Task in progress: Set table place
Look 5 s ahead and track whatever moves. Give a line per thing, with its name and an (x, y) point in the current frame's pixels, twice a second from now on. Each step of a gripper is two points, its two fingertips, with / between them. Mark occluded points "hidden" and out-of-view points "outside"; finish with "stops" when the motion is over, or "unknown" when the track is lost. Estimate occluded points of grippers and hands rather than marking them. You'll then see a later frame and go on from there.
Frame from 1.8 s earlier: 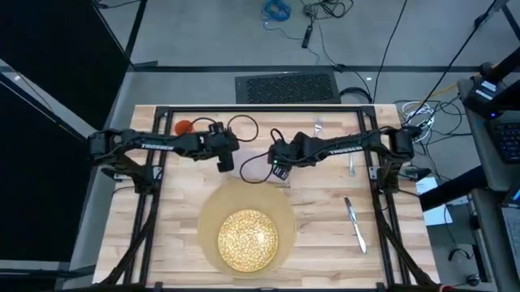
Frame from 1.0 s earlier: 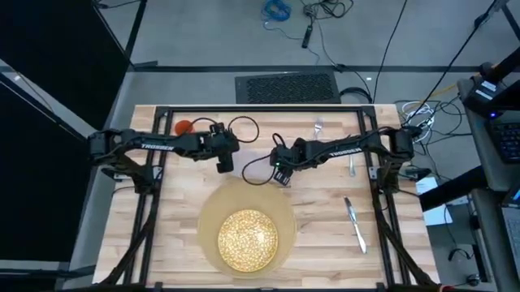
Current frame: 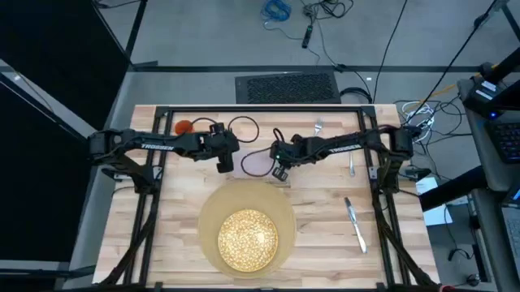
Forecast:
left gripper: (231, 159)/(229, 159) (232, 159)/(229, 159) (233, 155)/(227, 157) (235, 151)/(224, 156) (236, 149)/(222, 155) (236, 150)/(222, 156) (236, 150)/(221, 156) (234, 148)/(219, 155) (230, 143)/(218, 152) (229, 141)/(218, 152) (231, 146)/(221, 156)
right gripper: (278, 161)/(288, 165) (277, 152)/(290, 157) (280, 153)/(293, 159) (283, 154)/(296, 160) (285, 154)/(299, 161) (287, 153)/(300, 161) (289, 151)/(302, 161) (292, 149)/(303, 159) (301, 151)/(308, 162) (309, 154)/(313, 167) (310, 155)/(314, 167)

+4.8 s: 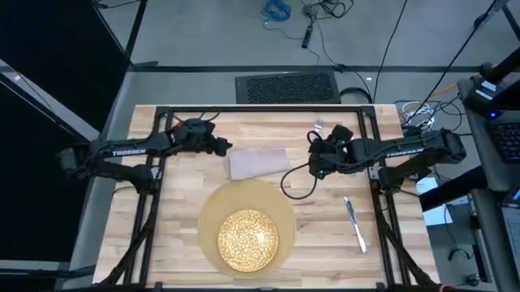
left gripper: (232, 145)/(220, 155) (230, 147)/(221, 158) (228, 149)/(222, 161) (227, 150)/(224, 163) (229, 151)/(226, 163) (230, 152)/(227, 163) (230, 154)/(229, 161) (231, 156)/(230, 158) (228, 155)/(227, 157) (222, 158)/(221, 161) (222, 159)/(221, 161)
right gripper: (310, 155)/(314, 167) (310, 155)/(314, 167) (310, 155)/(314, 167) (310, 155)/(314, 167) (310, 155)/(314, 167) (310, 155)/(314, 167) (310, 155)/(314, 167) (310, 155)/(314, 167) (310, 155)/(314, 167) (308, 155)/(312, 166) (294, 154)/(301, 163)

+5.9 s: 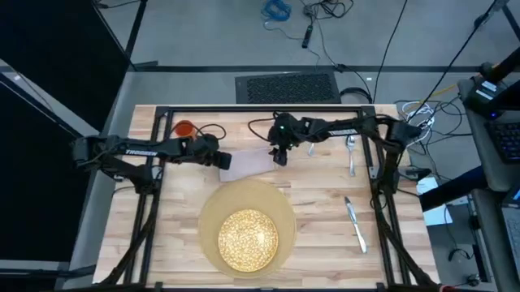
right gripper: (269, 153)/(282, 157) (269, 154)/(279, 157) (271, 152)/(276, 154) (271, 150)/(274, 151) (269, 145)/(272, 147) (267, 144)/(269, 146) (265, 142)/(272, 146) (263, 142)/(274, 146) (263, 141)/(274, 146) (262, 141)/(275, 147) (271, 137)/(285, 143)

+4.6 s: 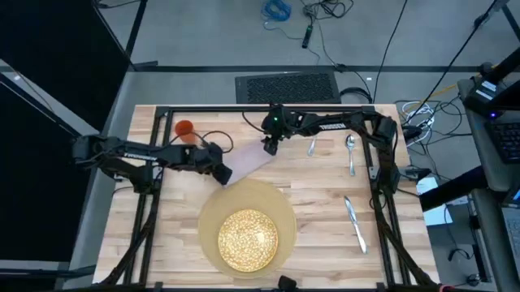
left gripper: (223, 164)/(214, 170) (227, 162)/(217, 168) (231, 160)/(219, 165) (242, 148)/(227, 152) (255, 140)/(240, 143) (260, 140)/(245, 142) (258, 142)/(245, 144) (255, 143)/(245, 144) (252, 144)/(247, 144) (249, 143)/(247, 144) (246, 141)/(244, 142)
right gripper: (262, 141)/(275, 147) (274, 136)/(288, 142) (286, 131)/(300, 138) (307, 150)/(317, 161) (329, 154)/(323, 163) stops

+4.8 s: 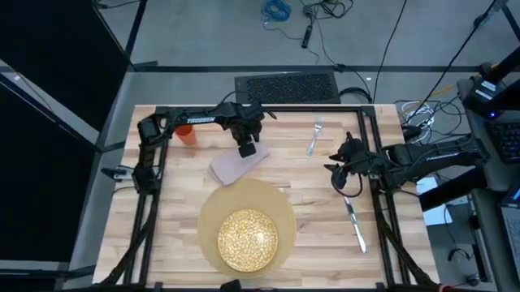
left gripper: (247, 142)/(245, 143) (245, 140)/(242, 141) (246, 139)/(242, 141) (250, 141)/(242, 142) (254, 145)/(241, 146) (252, 146)/(238, 148) (245, 143)/(230, 147) (220, 147)/(205, 155) (217, 153)/(202, 161) stops
right gripper: (328, 157)/(323, 166) (328, 157)/(323, 166) (328, 157)/(323, 166) (328, 157)/(323, 166) (328, 157)/(323, 166) (327, 156)/(323, 165) (324, 151)/(319, 160) (302, 148)/(299, 158) (271, 131)/(270, 140) (256, 131)/(260, 140) (250, 133)/(258, 140)

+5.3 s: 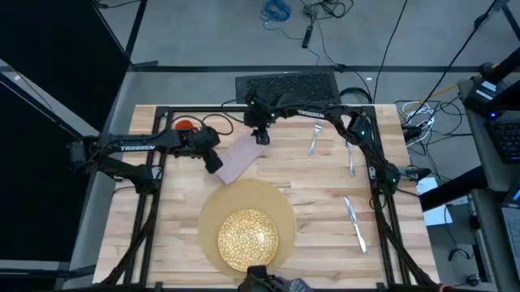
left gripper: (217, 154)/(203, 162) (218, 154)/(204, 162) (218, 154)/(204, 162) (218, 154)/(204, 162) (219, 155)/(206, 163) (221, 155)/(207, 164) (222, 156)/(209, 165) (221, 159)/(209, 167) (220, 161)/(209, 168) (217, 163)/(212, 167) (217, 163)/(214, 165)

